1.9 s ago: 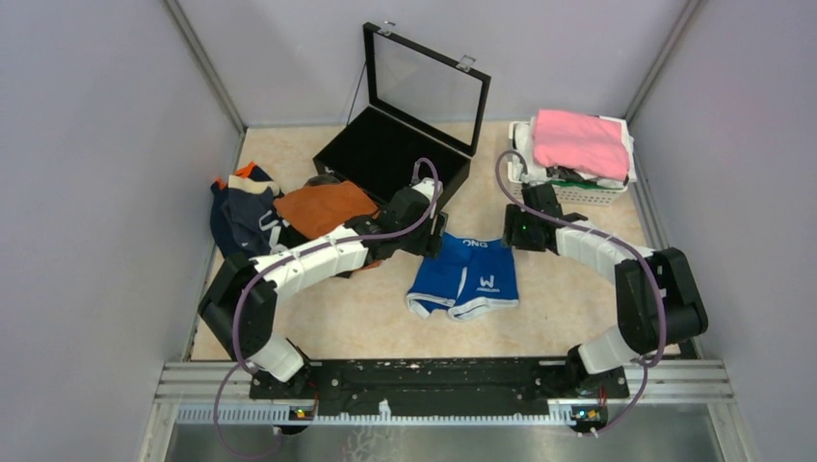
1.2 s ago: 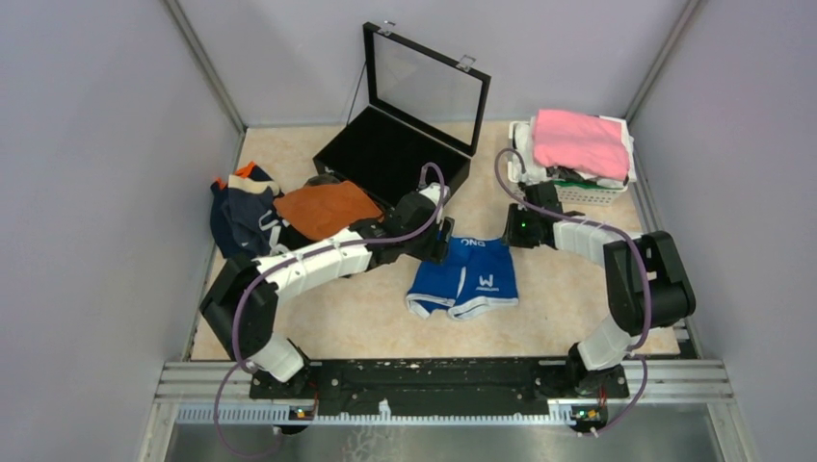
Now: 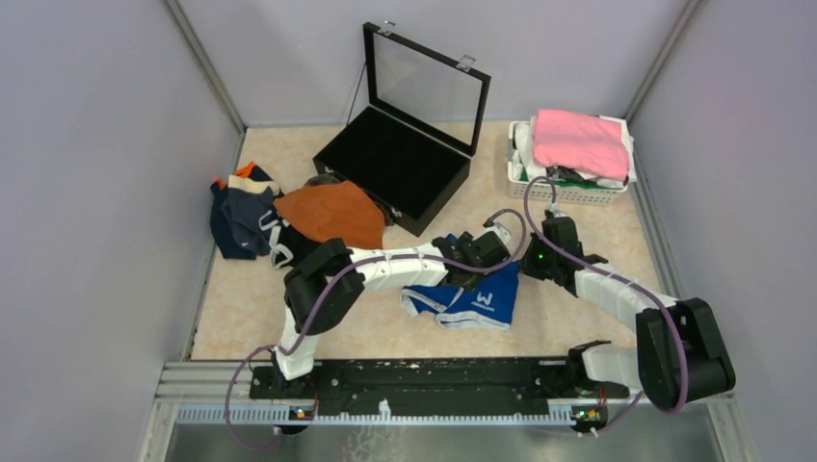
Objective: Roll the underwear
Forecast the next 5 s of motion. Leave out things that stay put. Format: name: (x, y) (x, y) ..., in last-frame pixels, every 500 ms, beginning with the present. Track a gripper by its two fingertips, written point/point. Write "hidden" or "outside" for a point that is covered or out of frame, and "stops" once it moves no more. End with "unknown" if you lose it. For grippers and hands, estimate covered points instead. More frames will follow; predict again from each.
robot's left gripper: (452, 264)/(467, 277) (455, 270)/(459, 273) (441, 255)/(441, 255) (395, 244)/(395, 244) (383, 271)/(383, 271) (387, 279)/(387, 279) (368, 236)/(382, 239) (369, 231)/(397, 236) (371, 223)/(398, 225) (372, 224)/(398, 226) (374, 232)/(400, 234)
robot's right gripper: (518, 266)/(519, 266) (519, 265)/(519, 265) (523, 266)/(524, 267) (516, 259)/(517, 259) (506, 244)/(506, 244) (504, 246)/(505, 246) (502, 256)/(503, 256) (499, 253)/(510, 254) (500, 257)/(515, 259) (496, 258)/(508, 260) (509, 258)/(509, 258)

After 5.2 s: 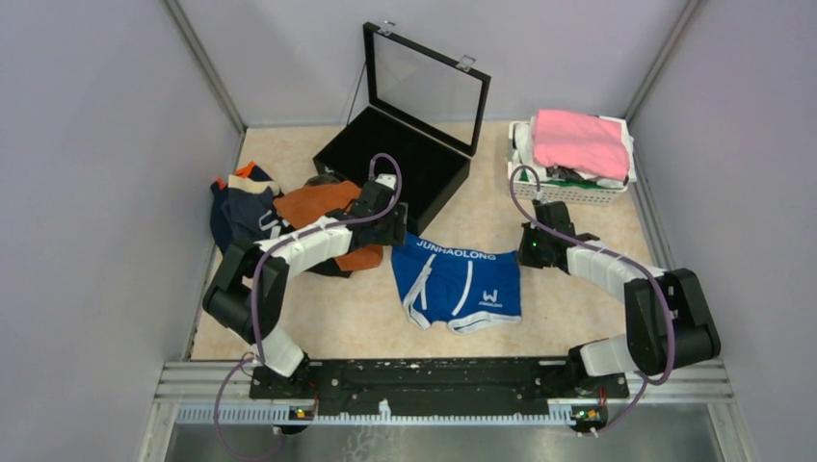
blue underwear with white trim: (457, 285) (458, 285) (459, 283) (456, 265) (449, 255) (447, 266) (452, 276) (451, 283) (449, 289) (447, 296) (446, 296)
robot's left gripper: (377, 235)/(403, 237) (391, 238)/(407, 239) (403, 237)/(404, 237) (400, 219)/(400, 219) (376, 224)/(376, 224) (371, 242)/(371, 242) (389, 247)/(389, 247) (394, 222)/(394, 222) (365, 256)/(365, 256) (391, 251)/(391, 251) (384, 227)/(406, 226)
robot's right gripper: (516, 260)/(517, 260) (518, 262)/(518, 262) (517, 261)/(517, 261) (517, 234)/(517, 234) (526, 227)/(527, 227) (531, 247)/(532, 247) (526, 262)/(527, 262) (526, 242)/(526, 242) (522, 277)/(523, 277) (520, 275)/(521, 276) (523, 262)/(529, 265)

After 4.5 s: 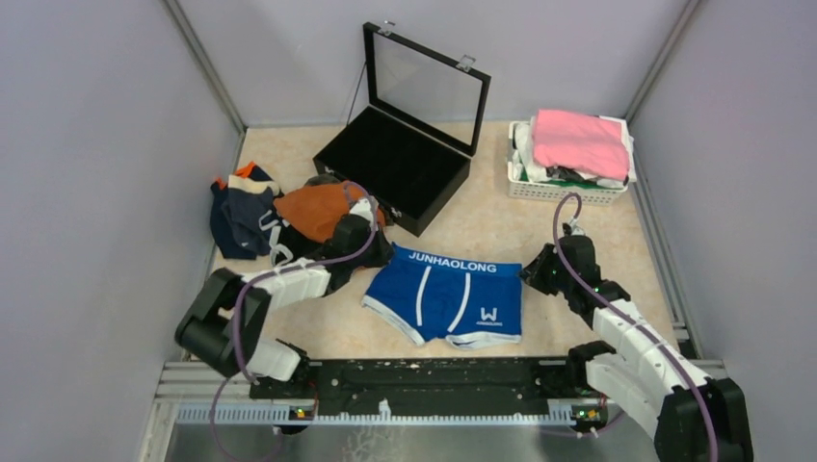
blue underwear with white trim: (447, 296) (446, 296) (446, 296) (446, 296) (446, 296) (446, 296) (446, 296) (447, 296) (457, 293) (472, 293) (478, 292)
robot's left gripper: (392, 250)/(393, 250) (384, 225)/(406, 224) (381, 235)/(404, 235) (376, 240)/(400, 239) (361, 229)/(390, 227) (357, 230)/(386, 227) (358, 230)/(387, 228) (365, 233)/(393, 234) (403, 244)/(430, 251) (439, 266)/(467, 276) (428, 259)/(456, 267)
robot's right gripper: (519, 273)/(521, 274) (522, 261)/(530, 265) (507, 264)/(519, 269) (508, 269)/(522, 274) (510, 265)/(529, 271) (511, 267)/(526, 272) (505, 271)/(518, 275) (511, 272)/(512, 273) (527, 261)/(527, 262) (539, 270)/(539, 271) (540, 279)/(541, 279)

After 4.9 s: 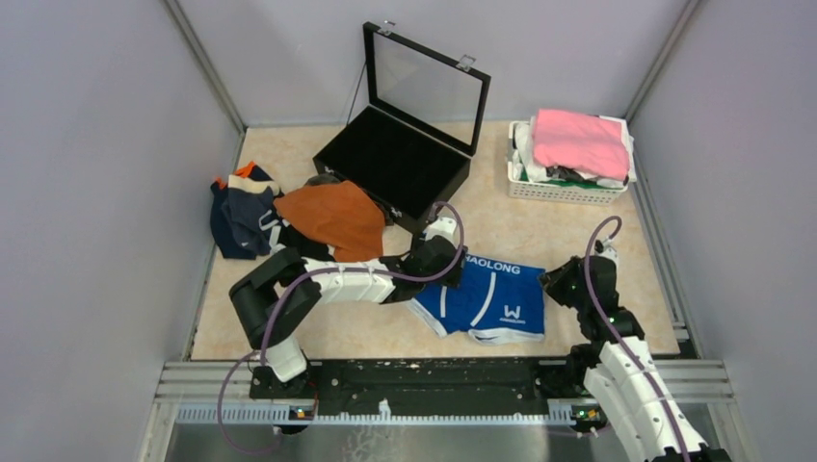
blue underwear with white trim: (479, 292) (476, 288) (475, 284) (470, 279) (468, 277) (468, 277) (468, 277) (471, 277) (485, 277) stops
robot's left gripper: (430, 261)/(459, 270) (440, 239)/(467, 247) (457, 219)/(482, 230) (480, 274)/(504, 294) (510, 320)/(525, 338) (509, 336)/(521, 352) (511, 335)/(521, 347) (514, 340)/(514, 340) (531, 350)/(531, 350) (518, 315)/(518, 315) (496, 286)/(496, 286)
robot's right gripper: (540, 277)/(541, 277) (540, 284)/(540, 284) (539, 284)/(539, 284) (538, 283)/(539, 284) (538, 283)/(538, 283) (538, 282)/(538, 283) (538, 282)/(538, 283) (539, 284)/(540, 284) (555, 272)/(555, 272) (555, 268)/(556, 268) (539, 247)/(539, 248)

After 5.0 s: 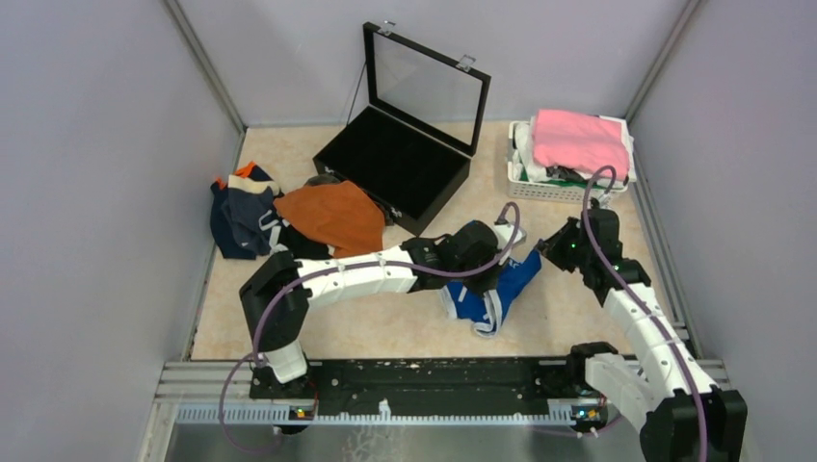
blue underwear with white trim: (489, 280) (482, 272) (478, 268) (476, 266) (474, 263) (472, 263) stops
robot's left gripper: (494, 285)/(494, 285) (473, 265)/(473, 265) (454, 255)/(454, 255) (444, 253)/(444, 253) (438, 260)/(438, 260) (432, 262)/(432, 262) (427, 263)/(427, 263) (417, 257)/(428, 262) (407, 248)/(435, 258) (417, 255)/(440, 264) (416, 258)/(438, 266)
robot's right gripper: (538, 246)/(538, 247) (518, 225)/(518, 225) (501, 214)/(502, 214) (488, 214)/(488, 214) (480, 220)/(481, 220) (470, 213)/(475, 216) (465, 212)/(468, 214) (479, 228)/(482, 230) (488, 249)/(497, 251) stops

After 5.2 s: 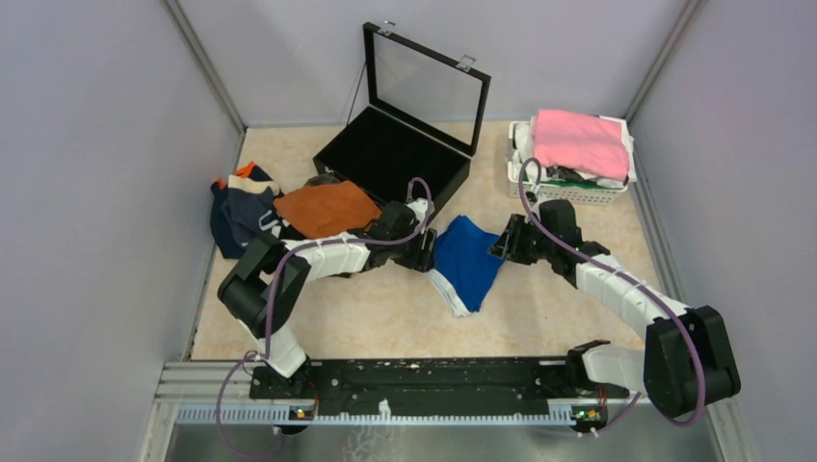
robot's left gripper: (417, 258)/(435, 265) (426, 265)/(431, 267) (432, 282)/(432, 282) (440, 292)/(440, 292) (438, 292)/(438, 292) (438, 293)/(438, 293) (438, 293)/(438, 293) (437, 294)/(437, 294) (423, 278)/(423, 278) (412, 261)/(412, 261) (421, 269)/(421, 269)
robot's right gripper: (488, 251)/(497, 253) (488, 251)/(497, 253) (488, 252)/(499, 255) (448, 229)/(465, 230) (429, 236)/(447, 233) (434, 240)/(450, 237) (436, 243)/(447, 240) (444, 240)/(444, 240) (454, 224)/(455, 224) (455, 215)/(455, 216) (464, 226)/(465, 226)

